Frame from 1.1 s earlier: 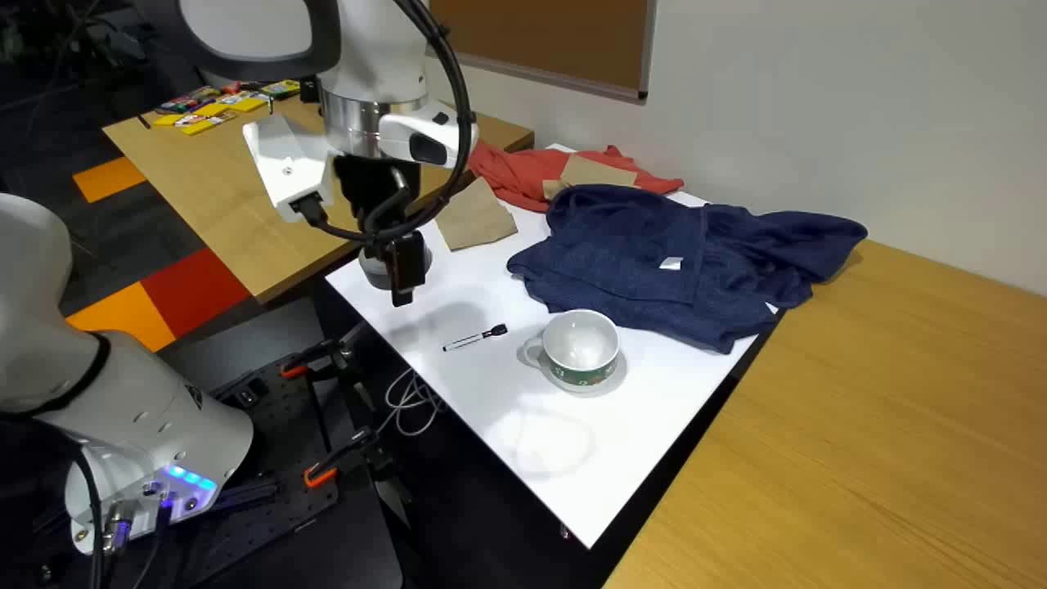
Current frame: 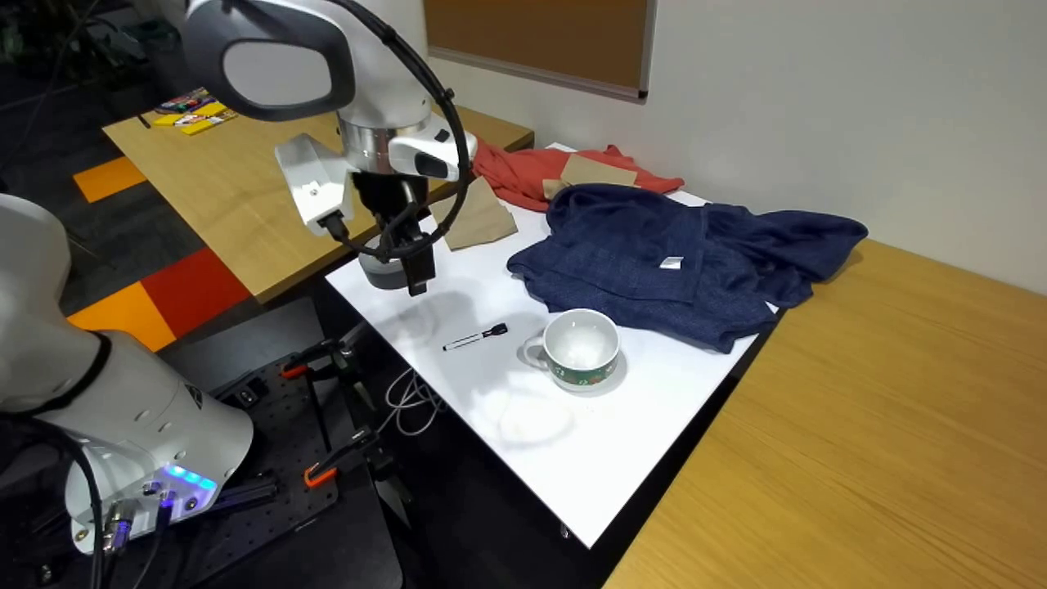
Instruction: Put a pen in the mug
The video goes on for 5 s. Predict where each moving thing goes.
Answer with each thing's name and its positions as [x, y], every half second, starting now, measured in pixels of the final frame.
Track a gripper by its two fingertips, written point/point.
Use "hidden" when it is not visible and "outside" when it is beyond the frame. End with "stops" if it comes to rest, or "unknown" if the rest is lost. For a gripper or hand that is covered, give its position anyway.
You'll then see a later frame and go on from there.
white marker pen with black cap: [476, 337] [476, 337] [476, 337] [476, 337] [476, 337] [476, 337] [477, 338] [487, 323] [514, 297] [559, 292] [587, 294]
gripper: [419, 292]/[394, 251] [440, 305]/[423, 266] [456, 328]/[442, 291] [467, 340]/[456, 304] [475, 349]/[465, 315] [479, 349]/[473, 326] [478, 342]/[477, 338] [486, 332]/[485, 328] [520, 293]/[519, 289] [562, 295]/[562, 290] [589, 294]/[590, 289]

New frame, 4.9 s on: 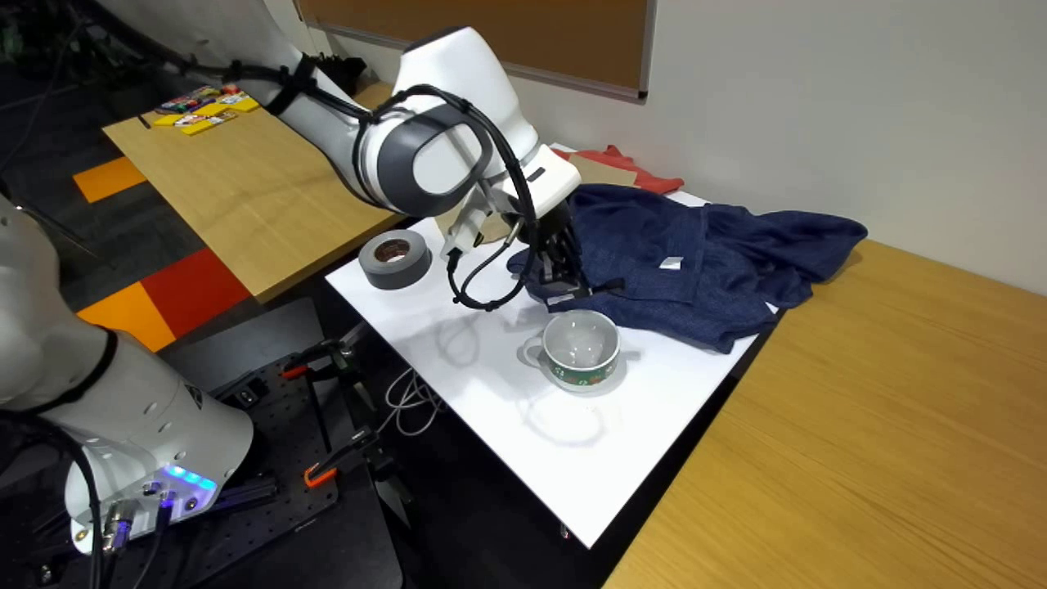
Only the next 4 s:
white marker pen with black cap: [586, 293] [590, 298] [595, 304] [599, 310] [595, 323] [592, 337] [589, 349] stops
gripper: [584, 294]/[585, 289] [599, 296]/[600, 291] [602, 297]/[603, 292] [596, 311]/[597, 307] [591, 329]/[593, 325] [587, 339]/[596, 319] [580, 340]/[597, 305] [587, 320]/[604, 282] [591, 307]/[608, 268]

